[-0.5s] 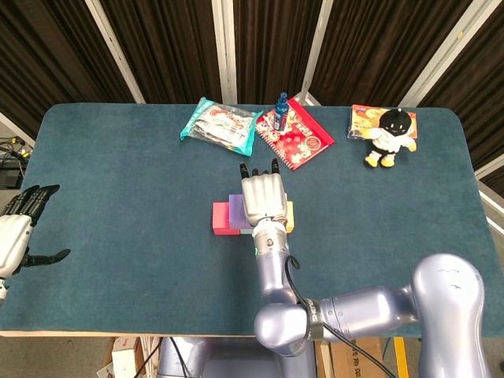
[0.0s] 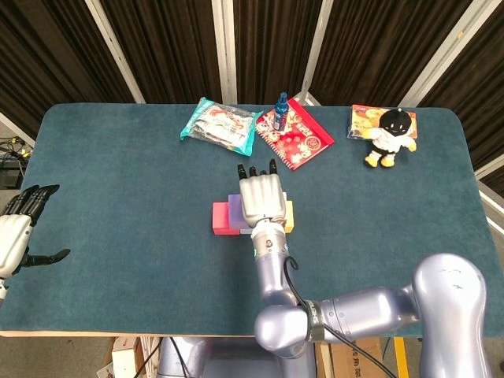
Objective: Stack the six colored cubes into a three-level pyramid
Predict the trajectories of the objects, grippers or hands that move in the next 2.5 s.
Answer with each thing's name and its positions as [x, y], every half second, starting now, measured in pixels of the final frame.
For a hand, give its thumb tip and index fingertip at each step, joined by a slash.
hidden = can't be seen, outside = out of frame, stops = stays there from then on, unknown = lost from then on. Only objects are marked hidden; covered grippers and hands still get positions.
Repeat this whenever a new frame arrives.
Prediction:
left robot hand: [69, 251]/[58, 187] [69, 250]/[58, 186] [68, 250]/[55, 184] [66, 252]/[53, 187] [52, 267]/[36, 205] [38, 281]/[19, 222]
right robot hand: [253, 198]/[240, 165] [251, 199]/[240, 165] [251, 201]/[244, 168] [305, 210]/[304, 158] [355, 243]/[359, 190] [392, 275]/[400, 224]

